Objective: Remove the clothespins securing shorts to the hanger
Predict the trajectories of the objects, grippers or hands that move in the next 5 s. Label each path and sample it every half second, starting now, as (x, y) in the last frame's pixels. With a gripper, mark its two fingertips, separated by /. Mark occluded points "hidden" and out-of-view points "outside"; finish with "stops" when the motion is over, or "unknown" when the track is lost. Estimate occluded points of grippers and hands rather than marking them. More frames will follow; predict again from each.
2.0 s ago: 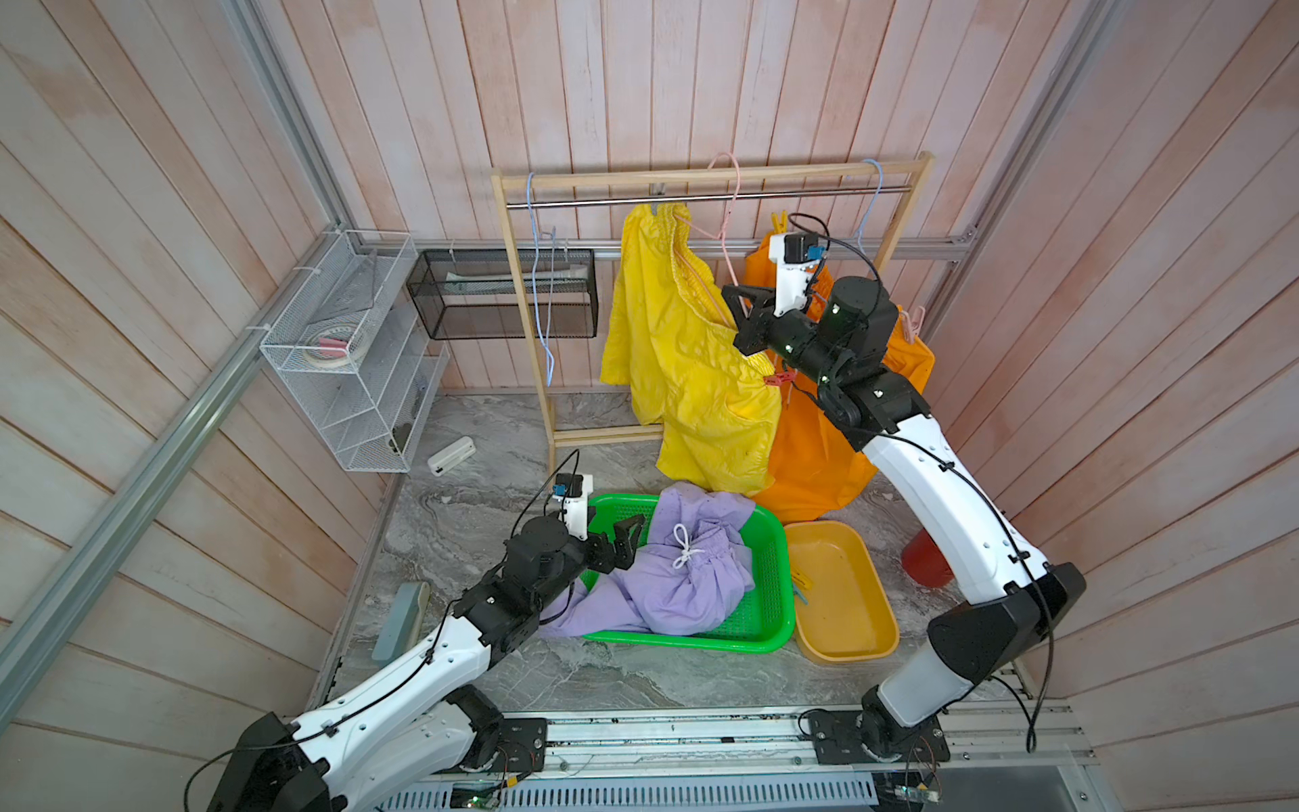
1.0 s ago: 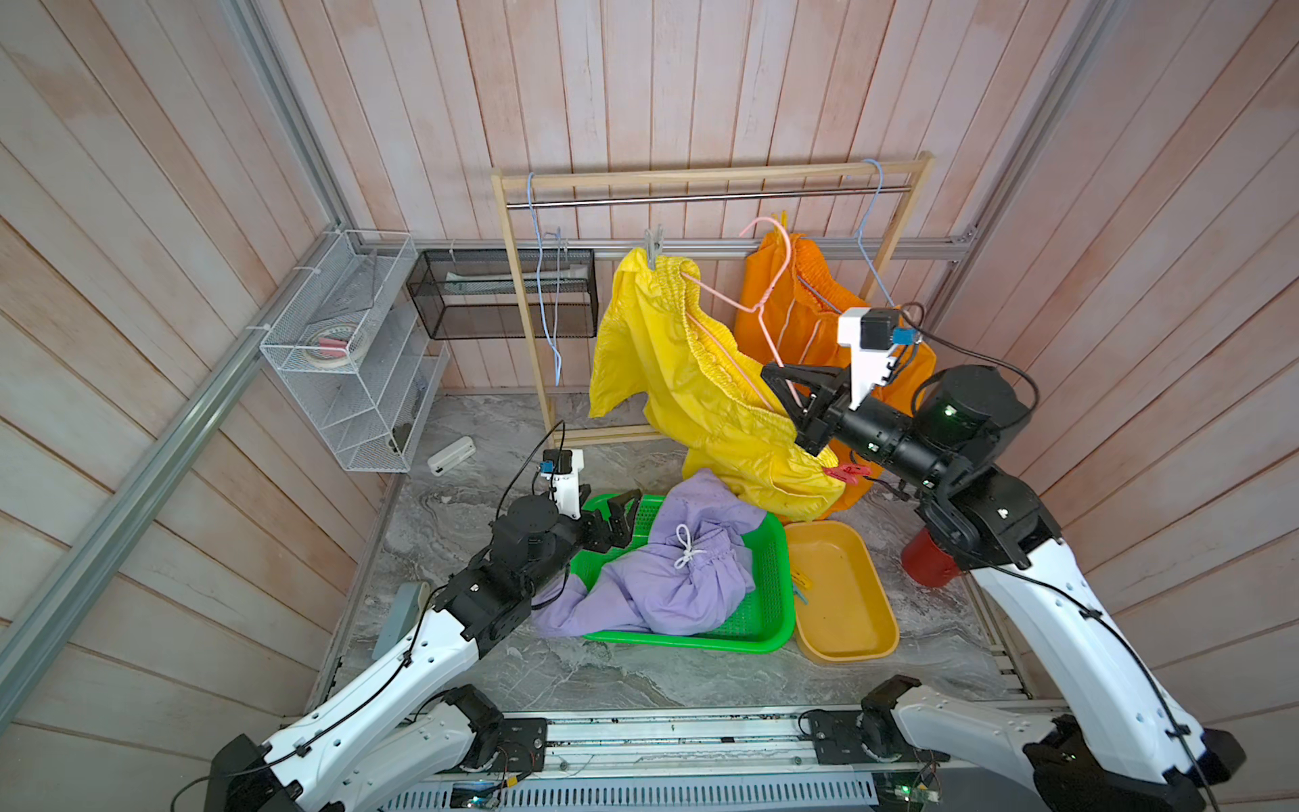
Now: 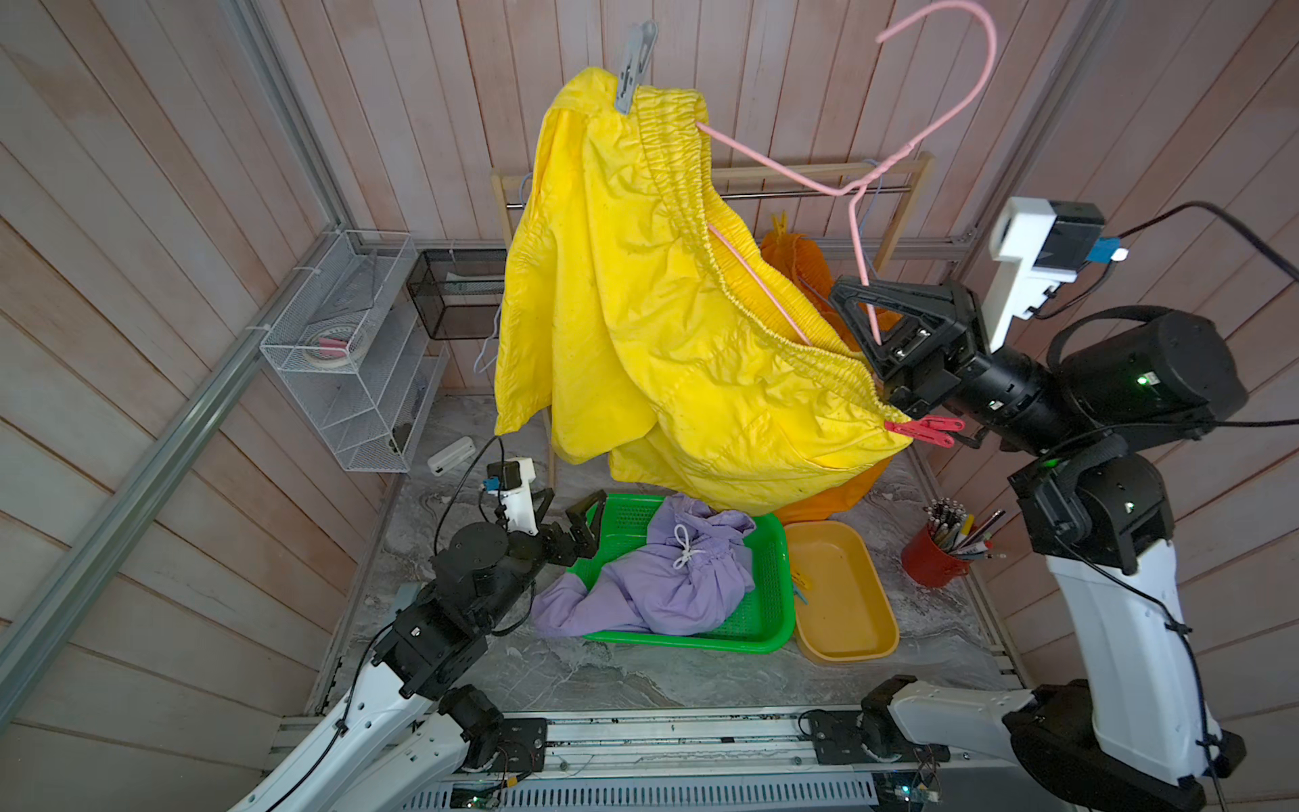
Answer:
yellow shorts: (666, 321) (676, 423) (680, 519) (687, 554) (694, 557) (686, 554) (683, 556) (672, 552) stops
pink hanger: (816, 227) (781, 350) (729, 460) (713, 521) (710, 536) (708, 536) (703, 538) (686, 544) (681, 543) stops
grey clothespin: (635, 65) (635, 231) (619, 381) (611, 458) (604, 477) (603, 479) (602, 483) (597, 483) (593, 483) stops
red clothespin: (926, 430) (895, 506) (849, 566) (831, 608) (828, 617) (826, 617) (823, 620) (804, 629) hidden hidden hidden
robot's left gripper: (553, 491)/(603, 495) (553, 493)/(603, 496) (556, 506)/(605, 510) (568, 487)/(621, 505) (579, 484)/(622, 532) (552, 433)/(612, 457) (579, 467)/(626, 453) (584, 488)/(614, 471) (573, 500)/(606, 479) (562, 490)/(602, 461) (569, 485)/(593, 451)
robot's right gripper: (832, 291)/(833, 288) (798, 421)/(799, 418) (751, 486)/(752, 484) (740, 548)/(740, 545) (736, 559)/(736, 557) (734, 561)/(735, 558) (729, 561)/(730, 558) (712, 569)/(713, 566) (709, 566)/(711, 563) (707, 565)/(709, 562) (700, 573)/(702, 570)

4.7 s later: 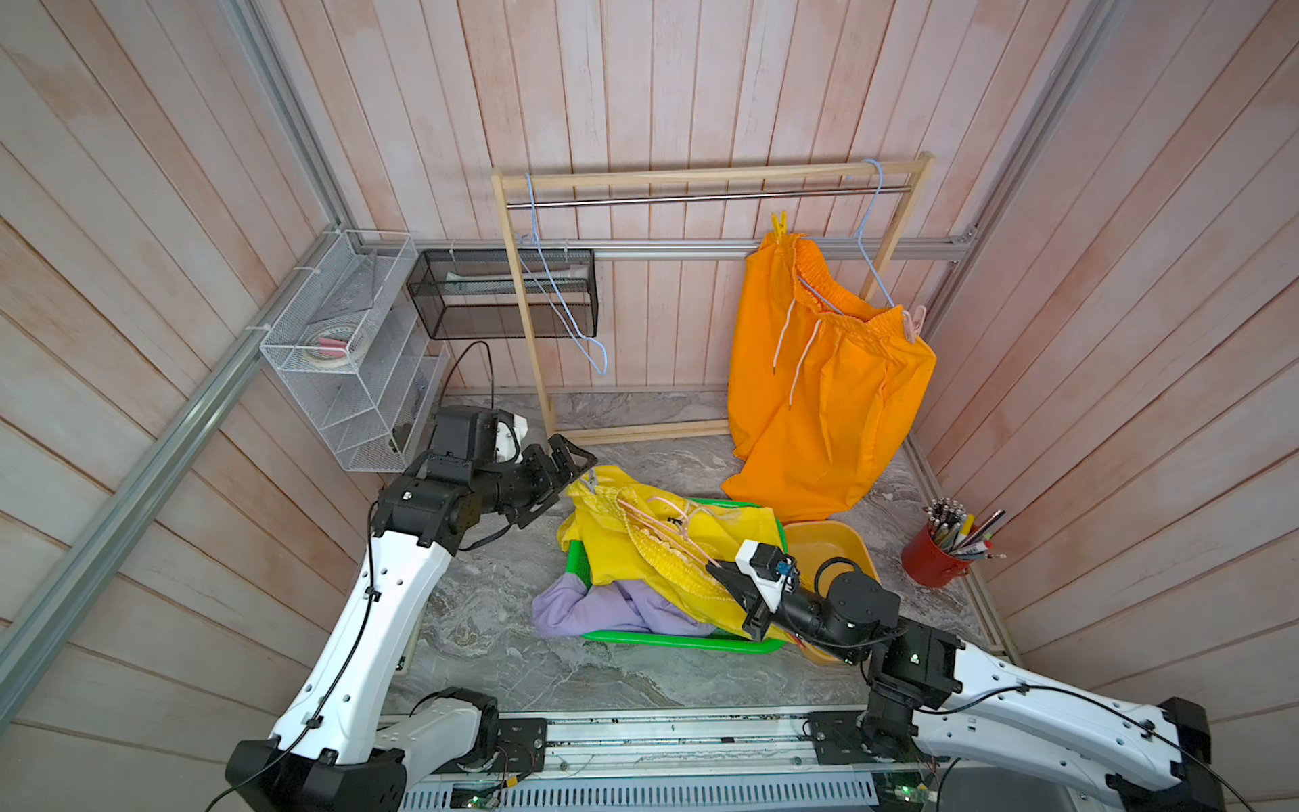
grey clothespin: (589, 483) (585, 490) (583, 488) (582, 484) (580, 488) (579, 519) (581, 524) stops
robot's left gripper: (558, 495)/(594, 461) (573, 486)/(595, 455) (553, 497)/(586, 467) (514, 466)/(567, 462) (530, 470)/(572, 517) (557, 479)/(576, 542) (562, 491)/(573, 543) (559, 499)/(568, 545) (561, 506)/(567, 540) (564, 517)/(567, 530) (568, 520)/(570, 530)

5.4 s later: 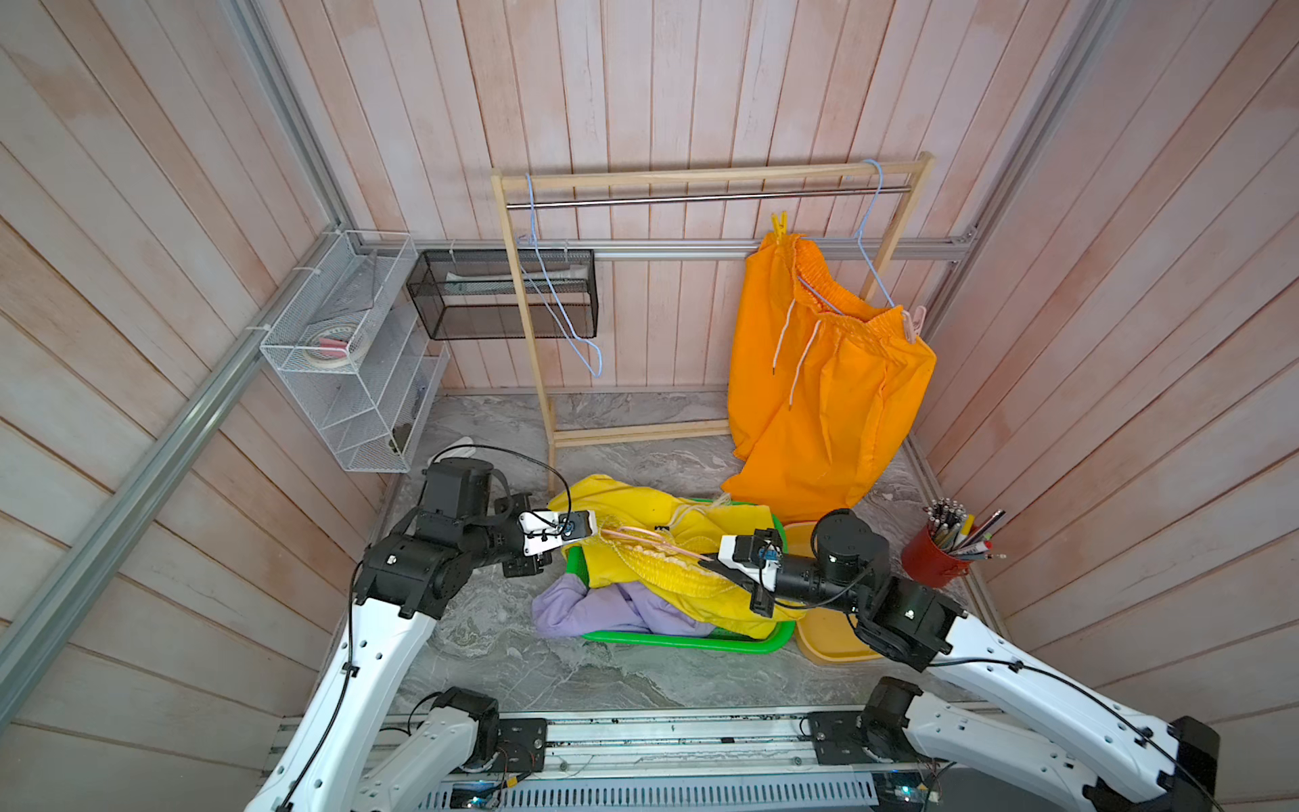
pink hanger: (676, 544) (676, 544) (676, 544) (674, 545) (671, 546) (664, 551) (655, 549) (654, 559) (645, 595) (633, 631) (633, 631)
grey clothespin: (587, 530) (589, 530) (593, 528) (593, 527) (594, 526) (590, 519) (567, 490) (560, 471) (628, 499) (739, 543) (835, 557)
red clothespin: hidden hidden hidden hidden hidden hidden (767, 596) (762, 611) (760, 635) (755, 652) (755, 652)
robot's left gripper: (571, 522)/(572, 530) (572, 507)/(577, 538) (580, 504)/(585, 537) (585, 513)/(586, 526) (584, 507)/(586, 517) (580, 499)/(582, 507) (548, 475)/(552, 482) (548, 463)/(554, 468) (600, 486)/(603, 491) (740, 549)/(741, 553) (824, 552)/(825, 555)
robot's right gripper: (699, 562)/(700, 559) (698, 561)/(699, 558) (698, 562)/(698, 559) (697, 562)/(698, 559) (693, 560)/(694, 557) (683, 568)/(683, 565) (669, 565)/(669, 562) (674, 554)/(682, 537) (702, 525)/(721, 498) (771, 491)/(804, 478) (888, 484)/(927, 485)

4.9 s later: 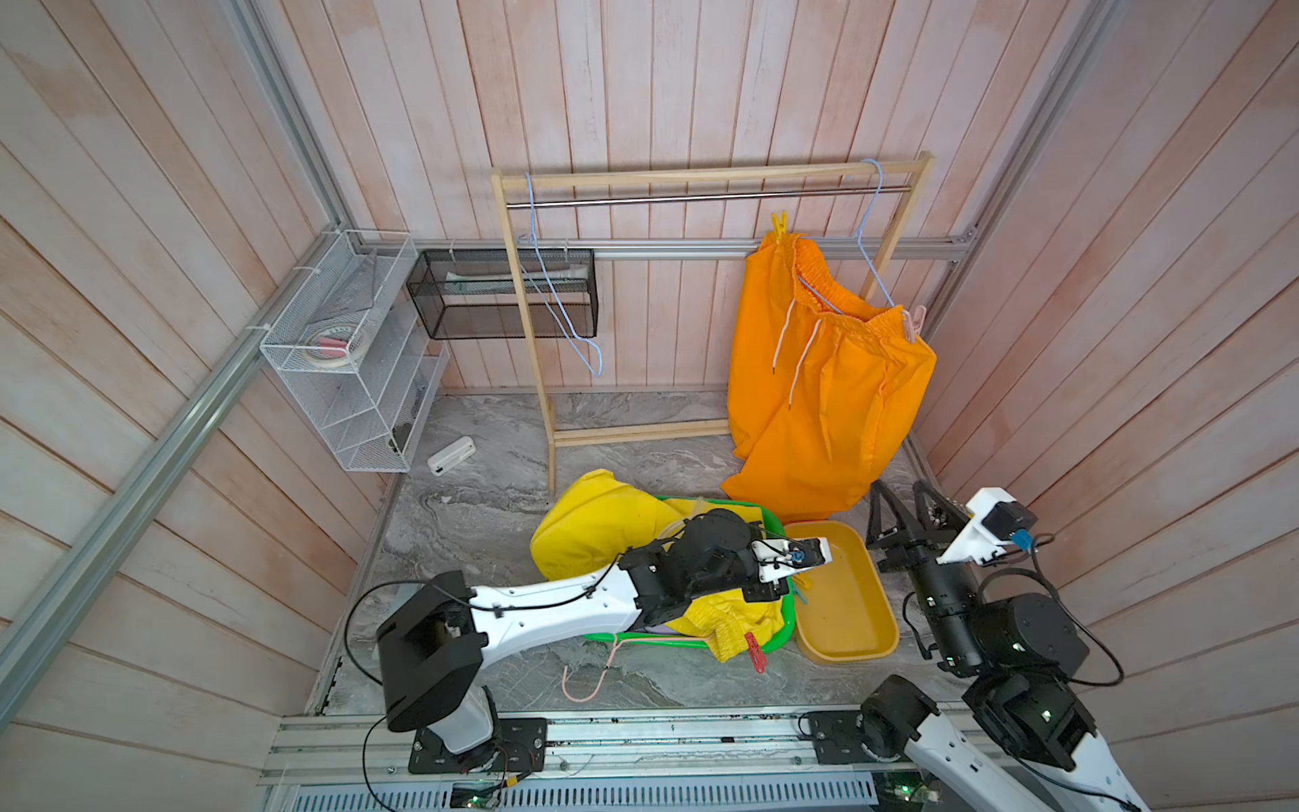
pink hanger: (633, 631) (633, 631) (633, 631) (633, 631) (633, 631) (633, 631) (633, 631) (633, 631) (633, 631) (639, 622) (664, 574)
grey clothespin: (828, 554) (861, 570) (861, 588) (846, 598) (845, 597) (845, 595) (844, 595) (844, 595) (844, 595) (844, 595) hidden
red clothespin: (755, 652) (755, 652) (755, 652) (755, 652) (755, 652) (755, 652) (755, 653) (755, 656) (754, 660) (755, 663) (772, 625)
robot's left gripper: (808, 550)/(809, 554) (848, 551)/(857, 590) (831, 529)/(848, 591) (782, 515)/(813, 578) (629, 467)/(690, 500) (543, 468)/(602, 469) (552, 484)/(607, 483) (556, 486)/(610, 486) (557, 487)/(611, 487) (555, 487)/(609, 487) (535, 480)/(590, 479)
robot's right gripper: (876, 481)/(915, 482) (890, 490)/(931, 493) (881, 492)/(924, 494) (828, 491)/(872, 487) (777, 517)/(812, 508) (681, 602)/(698, 574) (648, 638)/(656, 608) (639, 639)/(643, 618) (636, 642)/(638, 631) (636, 634)/(636, 631) (673, 550)/(674, 548)

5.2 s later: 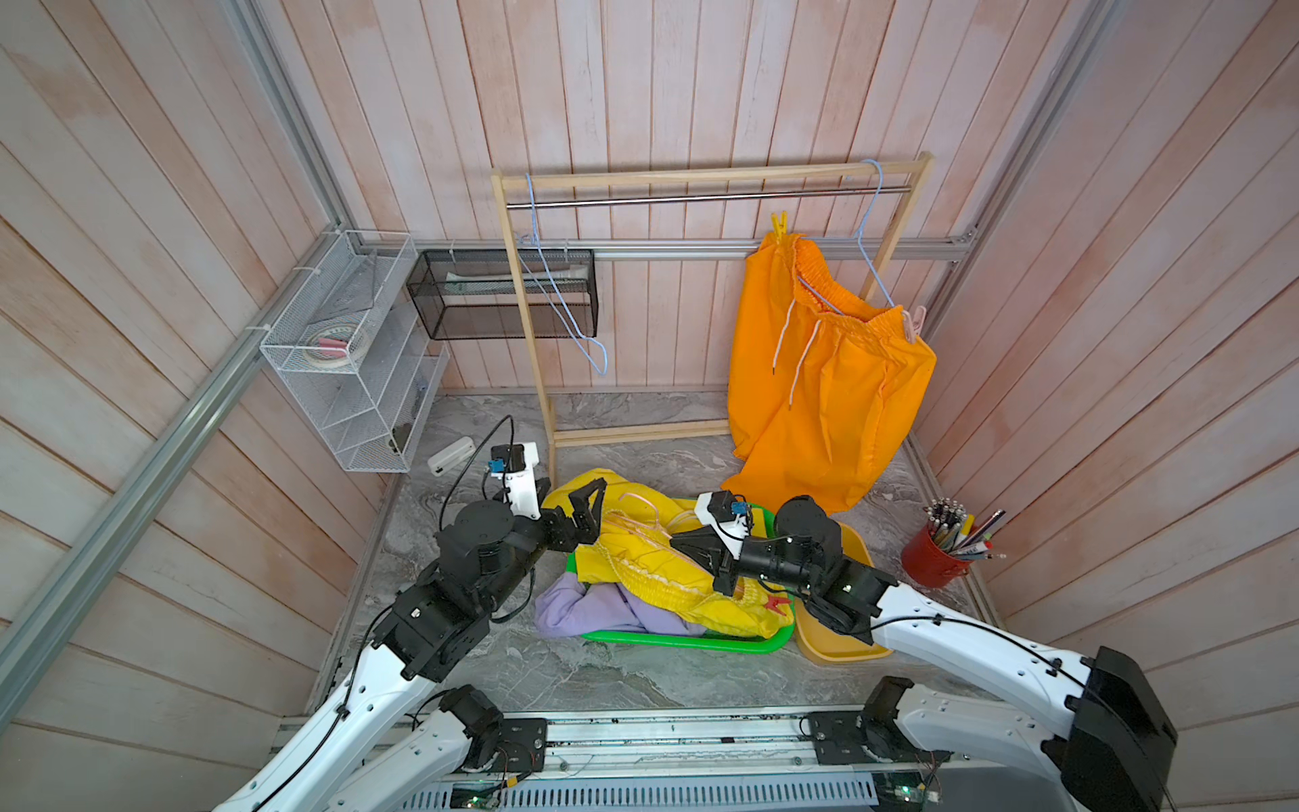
pink hanger: (670, 552) (674, 520) (670, 518) (666, 516) (666, 514) (663, 514) (659, 516) (650, 526) (642, 534) stops
red clothespin: (779, 605) (777, 583) (775, 583) (772, 583) (769, 581) (773, 574) (783, 557) (767, 568) (754, 577) stops
robot's left gripper: (551, 481)/(604, 484) (592, 495)/(638, 509) (609, 499)/(656, 521) (623, 482)/(665, 504) (644, 479)/(686, 504) (665, 474)/(679, 483) (666, 479)/(669, 480) (649, 491)/(651, 493) (640, 500)/(642, 502) stops
robot's right gripper: (671, 542)/(672, 540) (679, 510)/(680, 508) (675, 511)/(676, 509) (674, 509)/(674, 507) (673, 506)/(673, 504) (671, 508)/(671, 506) (675, 510)/(676, 498) (748, 512)/(756, 489) (746, 568)/(754, 547) (753, 583)/(758, 562) (750, 574)/(751, 559)

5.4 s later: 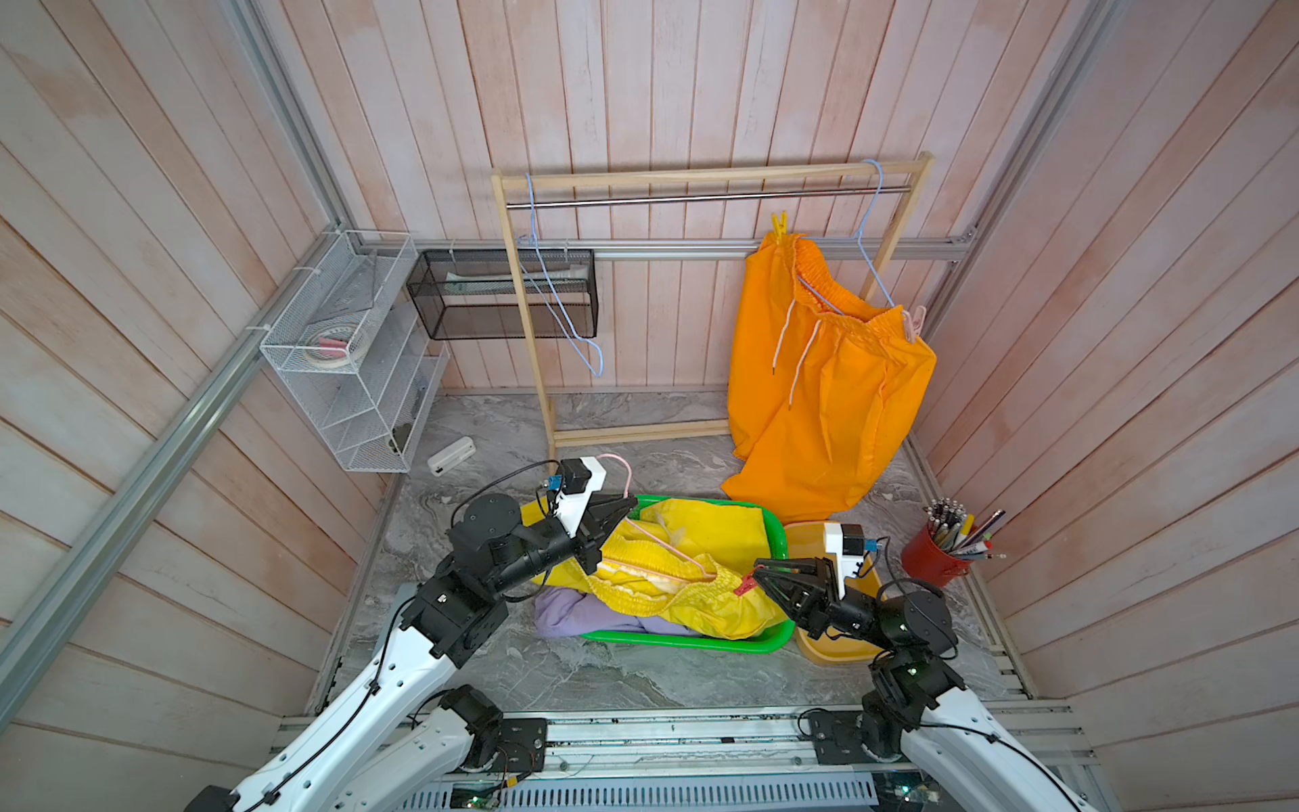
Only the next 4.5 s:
pink hanger: (631, 534) (631, 534) (631, 537) (631, 536) (633, 532) (641, 530) (655, 531) (669, 531) (681, 535) (686, 538)
red clothespin: (745, 585) (747, 581) (776, 548) (809, 553) (826, 569) (822, 579) hidden hidden hidden hidden
robot's left gripper: (633, 497)/(635, 500) (633, 498)/(635, 500) (633, 503)/(635, 505) (633, 500)/(635, 502) (636, 497)/(638, 499) (647, 494)/(649, 496) (673, 504)/(675, 506) (683, 504)/(684, 507) (684, 501)/(687, 507) (645, 471)/(682, 516)
robot's right gripper: (755, 571)/(756, 563) (756, 568)/(756, 564) (781, 533)/(783, 532) (837, 543)/(841, 544) (833, 540)/(858, 556) (812, 509)/(834, 512) (716, 527)/(728, 506) (681, 538)/(691, 517) (673, 535)/(674, 533) (707, 532)/(708, 529)

